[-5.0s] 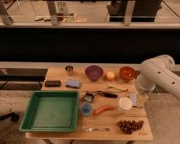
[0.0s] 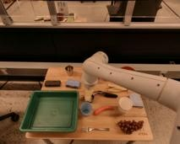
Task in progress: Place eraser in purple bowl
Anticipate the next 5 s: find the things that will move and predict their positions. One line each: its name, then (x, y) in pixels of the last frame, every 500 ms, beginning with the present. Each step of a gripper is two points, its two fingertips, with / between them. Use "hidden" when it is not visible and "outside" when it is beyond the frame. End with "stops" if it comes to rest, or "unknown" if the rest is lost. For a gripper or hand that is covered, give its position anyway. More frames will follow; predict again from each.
robot's right gripper: (86, 99)/(81, 81) (72, 97)/(67, 79) (71, 95)/(66, 78) (69, 94)/(65, 78) (67, 94)/(63, 78) (66, 94)/(63, 77) (59, 88)/(57, 72) (61, 85)/(60, 70) (57, 86)/(55, 71) (57, 88)/(54, 74) (56, 90)/(53, 75)

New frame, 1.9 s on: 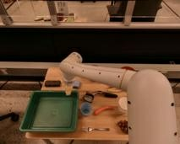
robot's right gripper: (67, 94)/(64, 78) (67, 93)/(64, 77) (61, 90)/(58, 74) (60, 85)/(59, 70) (58, 86)/(56, 71) (57, 88)/(54, 73) (56, 89)/(54, 75) (56, 89)/(54, 75) (56, 86)/(56, 79) (56, 83)/(56, 82) (57, 83)/(57, 82)

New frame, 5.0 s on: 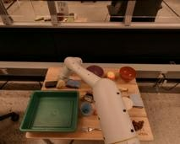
black eraser: (53, 84) (57, 81) (62, 78) (67, 75) (72, 72) (77, 69) (82, 66) (84, 66) (86, 66) (88, 65) (89, 65)
robot's right gripper: (57, 83)/(57, 82) (59, 82)/(58, 81) (57, 73)/(56, 72) (65, 68)/(65, 67) (81, 65)/(81, 64) (83, 65)/(83, 64) (87, 65)/(87, 64) (88, 65)/(88, 64) (91, 65)/(91, 64) (92, 66)/(93, 63) (93, 67)/(94, 61)

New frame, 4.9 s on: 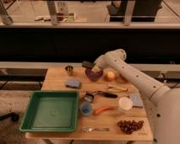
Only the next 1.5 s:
black eraser: (89, 65) (90, 65) (92, 64) (93, 63)
robot's right gripper: (93, 68)/(94, 62) (93, 69)/(95, 61) (93, 70)/(96, 59) (94, 71)/(100, 56)

